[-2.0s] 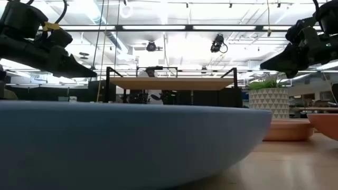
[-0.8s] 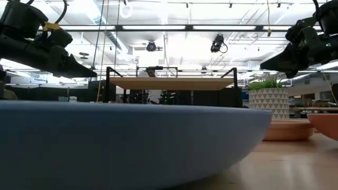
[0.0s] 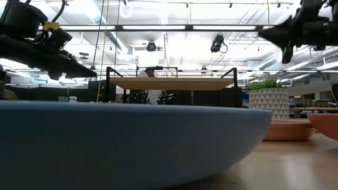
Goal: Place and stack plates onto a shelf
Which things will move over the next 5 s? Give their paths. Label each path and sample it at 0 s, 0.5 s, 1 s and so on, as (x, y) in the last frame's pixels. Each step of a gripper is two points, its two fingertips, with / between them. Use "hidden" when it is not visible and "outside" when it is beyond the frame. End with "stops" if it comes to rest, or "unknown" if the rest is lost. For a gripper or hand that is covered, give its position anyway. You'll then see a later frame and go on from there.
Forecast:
orange plate: (265, 130) (265, 130) (265, 130) (265, 130) (265, 130) (265, 130) (251, 111) (228, 78) (193, 52) (203, 74) (198, 75)
robot's left gripper: (96, 75)/(96, 75) (100, 55)/(101, 54) (93, 2)/(93, 0) outside outside outside outside outside outside outside outside
robot's right gripper: (258, 31)/(258, 32) (263, 18)/(263, 19) (247, 28)/(247, 28) (254, 57)/(254, 57) (251, 86)/(248, 91) (249, 120)/(245, 119) (244, 124)/(243, 124) (218, 81)/(218, 81) (208, 54)/(208, 55) (213, 72)/(215, 73) (208, 52)/(211, 54)

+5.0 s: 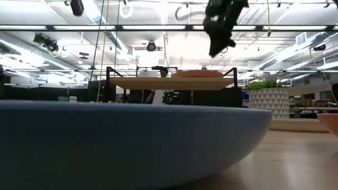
peach plate: hidden hidden hidden hidden hidden (160, 33) (180, 27) (194, 44) (198, 63) (200, 73) (200, 73)
blue bowl: (121, 144) (121, 144) (121, 144) (121, 144) (132, 143) (146, 142) stops
robot's left gripper: outside (88, 34)/(87, 19) (87, 101)/(93, 97) (95, 127)/(103, 125) (106, 114)/(107, 113) (140, 51)/(141, 50) (160, 44)/(160, 43) (173, 54)/(173, 53) (176, 70)/(177, 69) (172, 56)/(177, 53) (174, 33)/(176, 30)
robot's right gripper: (208, 52)/(211, 54) (211, 31)/(213, 35) (207, 25)/(208, 29) (206, 23)/(207, 27) (205, 22)/(206, 26) (214, 13)/(215, 16) (220, 11)/(222, 14) (221, 9)/(223, 12) (221, 9)/(223, 12) (222, 9)/(223, 12) (219, 7)/(221, 10)

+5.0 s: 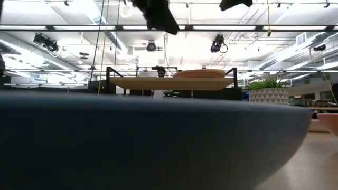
robot's left gripper: (174, 33)/(176, 30) (111, 53)/(111, 48) (77, 69)/(78, 63) (64, 83)/(64, 78) (76, 81)/(77, 76) (61, 80)/(62, 74) (53, 74)/(53, 66) (74, 68)/(77, 60) (60, 87)/(63, 84) (50, 107)/(51, 106) (42, 118)/(40, 118)
robot's right gripper: (219, 7)/(221, 10) (212, 10)/(213, 12) (185, 23)/(188, 27) (166, 51)/(169, 53) (169, 53)/(172, 56) (165, 46)/(168, 48) (185, 25)/(187, 26) (212, 13)/(212, 14) (212, 21)/(212, 23) (208, 25)/(208, 26) (207, 25)/(208, 27)

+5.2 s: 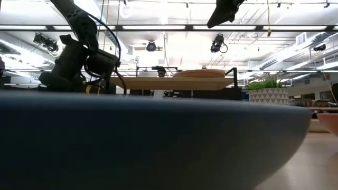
magenta plate: hidden hidden hidden (113, 33) (154, 9) (156, 2) (156, 34) (154, 63) (149, 69) (144, 73) (144, 73)
robot's left gripper: (39, 119)/(38, 119) (40, 119)/(39, 119) (43, 118)/(43, 118) (94, 56)/(95, 55) (134, 29)/(134, 28) (145, 17)/(145, 16) (144, 42)/(144, 42) (131, 67)/(131, 67) (125, 71)/(131, 68) (144, 40)/(144, 34) (144, 40)/(145, 34)
robot's right gripper: (207, 25)/(208, 27) (206, 23)/(207, 25) (207, 24)/(207, 25) (211, 25)/(211, 27) (218, 13)/(218, 14) (222, 12)/(223, 14) (220, 16)/(221, 18) (216, 20)/(217, 22) (216, 19)/(216, 21) (216, 28)/(216, 31) (222, 48)/(222, 51)

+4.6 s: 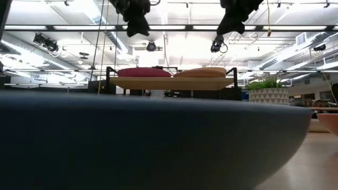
beige plate: (299, 125) (299, 125) (299, 125) (299, 125) (299, 125) (299, 125) (299, 125) (299, 125) (299, 125) (294, 115) (266, 69)
robot's left gripper: (148, 35)/(148, 30) (140, 37)/(141, 31) (125, 38)/(127, 33) (128, 20)/(129, 14) (127, 8)/(126, 1) (122, 2)/outside (123, 6)/outside (124, 9)/(122, 2) (124, 10)/(122, 3) (124, 13)/(123, 6) (123, 3)/outside
robot's right gripper: (216, 32)/(217, 35) (224, 48)/(224, 51) (223, 50)/(223, 53) (238, 61)/(238, 64) (255, 49)/(255, 57) (262, 72)/(263, 78) (289, 100)/(287, 103) (282, 112)/(278, 114) (294, 130)/(290, 129) (298, 126)/(297, 126) (274, 36)/(273, 38)

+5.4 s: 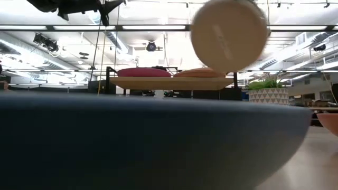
beige plate: (229, 34) (191, 28) (197, 51) (199, 61) (200, 62) (201, 67) (200, 69) stops
robot's left gripper: (123, 1)/outside outside outside outside outside (124, 0)/outside (105, 34)/(108, 29) (105, 31)/(107, 24) (106, 30)/(107, 21) (114, 38)/(116, 31) (120, 31)/(121, 20)
robot's right gripper: outside (195, 9)/(195, 10) (194, 38)/(194, 39) (204, 53)/(204, 54) (207, 50)/(206, 50) (210, 64)/(210, 64) (205, 69)/(204, 69) (203, 66)/(202, 66) (196, 49)/(194, 51) (196, 38)/(195, 41) (196, 18)/(196, 21)

